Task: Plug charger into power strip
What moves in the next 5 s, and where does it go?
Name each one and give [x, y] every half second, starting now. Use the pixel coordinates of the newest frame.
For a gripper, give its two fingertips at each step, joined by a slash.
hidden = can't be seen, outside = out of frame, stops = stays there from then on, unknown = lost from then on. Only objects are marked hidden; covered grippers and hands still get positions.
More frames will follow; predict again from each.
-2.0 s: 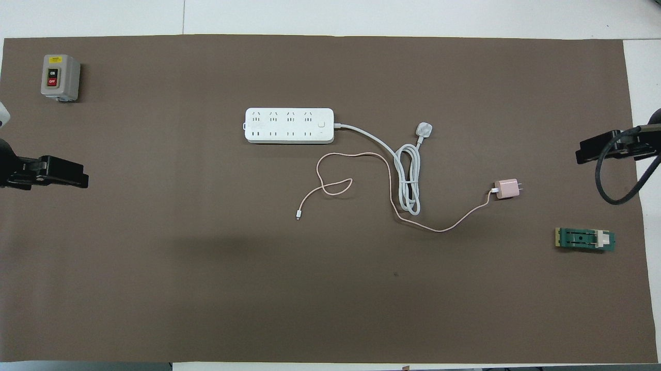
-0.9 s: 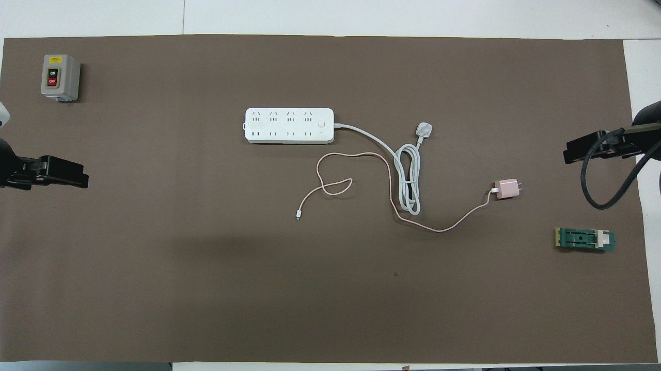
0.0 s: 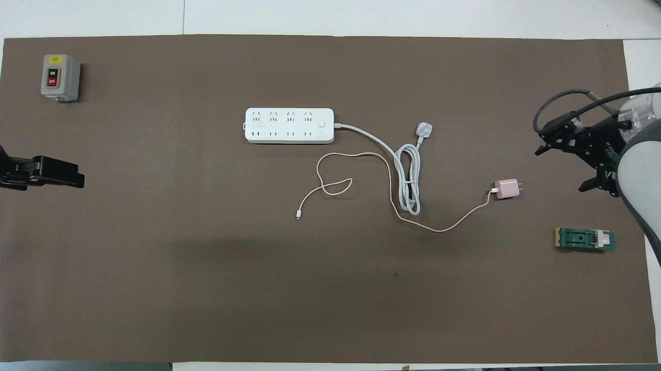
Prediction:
pink charger with cable: [507, 189] [507, 189] [507, 189] [507, 189] [507, 189] [507, 189] [507, 189] [507, 189] [505, 190] [485, 179] [455, 170]
robot's left gripper: [77, 181]/[23, 184] [133, 179]/[96, 188] [203, 170]/[194, 183] [252, 175]/[254, 186] [281, 174]/[286, 185] [302, 161]/[307, 170] [312, 151]/[313, 160] [315, 151]/[317, 161] [318, 152]/[319, 162] [317, 148]/[319, 160] [314, 146]/[315, 158]
robot's right gripper: [581, 184]/[540, 151] [559, 192]/[534, 153] [542, 200]/[526, 161] [528, 200]/[515, 164] [523, 197]/[514, 161] [518, 201]/[510, 166] [515, 204]/[506, 169] [508, 201]/[503, 179] [507, 199]/[502, 182] [483, 185]/[478, 167] [433, 183]/[429, 163]

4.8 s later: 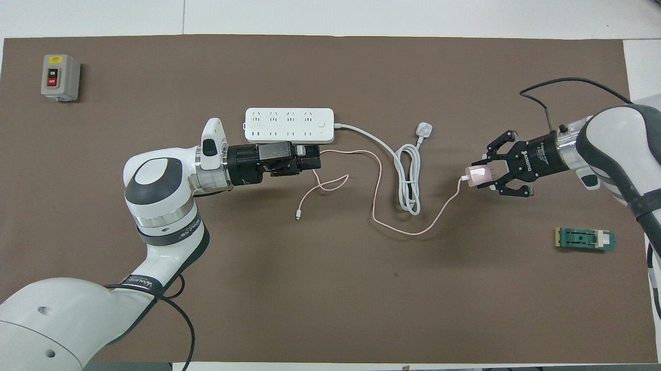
pink charger with cable: [478, 175] [421, 162] [365, 149] [345, 146] [326, 143] [320, 148] stops
robot's left gripper: [316, 148]/[317, 159] [314, 145]/[316, 157] [315, 144]/[316, 156] [316, 143]/[317, 155] [316, 143]/[316, 155] [319, 142]/[319, 153] [305, 141]/[309, 154] [310, 137]/[315, 150] [311, 139]/[315, 151] [311, 140]/[314, 152] [307, 135]/[311, 147]
robot's right gripper: [455, 184]/[450, 164] [401, 173]/[399, 152] [354, 155]/[355, 133] [327, 154]/[329, 133] [324, 157]/[325, 136] stops

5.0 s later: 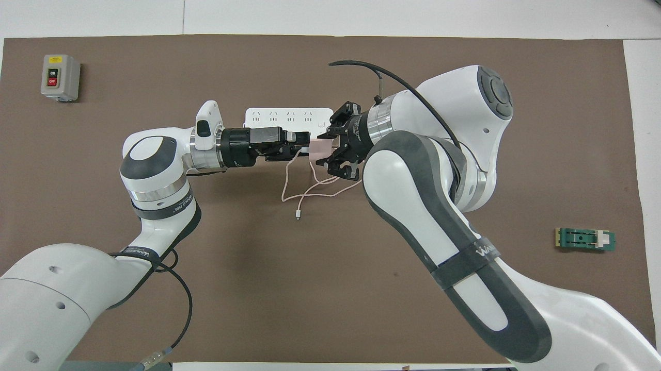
pink charger with cable: [320, 149] [320, 149] [320, 149] [306, 145] [280, 137] [217, 146] [188, 147] [191, 141] [197, 135] [190, 128] [206, 120]
robot's left gripper: [307, 135]/[311, 147] [314, 140]/[315, 144] [314, 140]/[315, 144] [306, 135]/[307, 139] [260, 125]/[256, 131] [200, 134]/[189, 141] [186, 136]/[174, 143] [200, 131]/[188, 140] [197, 121]/[185, 130] [184, 113]/[174, 125] [194, 107]/[188, 121]
robot's right gripper: [321, 160]/[322, 139] [321, 160]/[322, 139] [321, 162]/[322, 137] [340, 167]/[341, 123] [426, 173]/[404, 133] [530, 174]/[487, 150] [576, 175]/[525, 160] [589, 178]/[537, 163] [596, 182]/[542, 170] [610, 182]/[556, 169] [617, 172]/[564, 167]

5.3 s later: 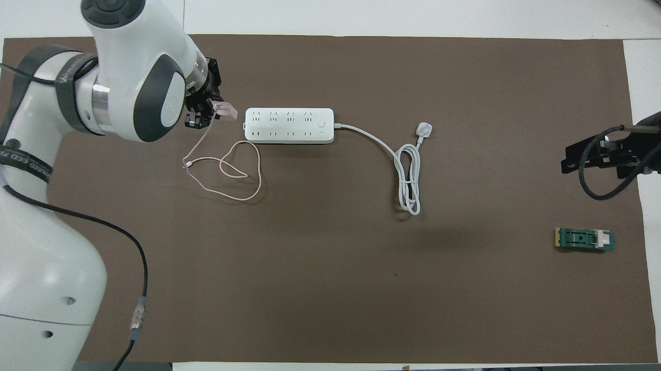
pink charger with cable: [224, 110] [233, 111] [242, 121] [245, 122] [247, 124] [251, 128] [252, 132] stops
robot's left gripper: [218, 101]/[215, 115] [225, 102]/[223, 115] [235, 112]/[233, 125] [239, 113]/[237, 126] [241, 115]/[238, 128] [245, 119]/[243, 132] [246, 123]/[243, 136] [248, 122]/[246, 135] [247, 122]/[244, 134] [246, 122]/[244, 134] [244, 127]/[242, 140]

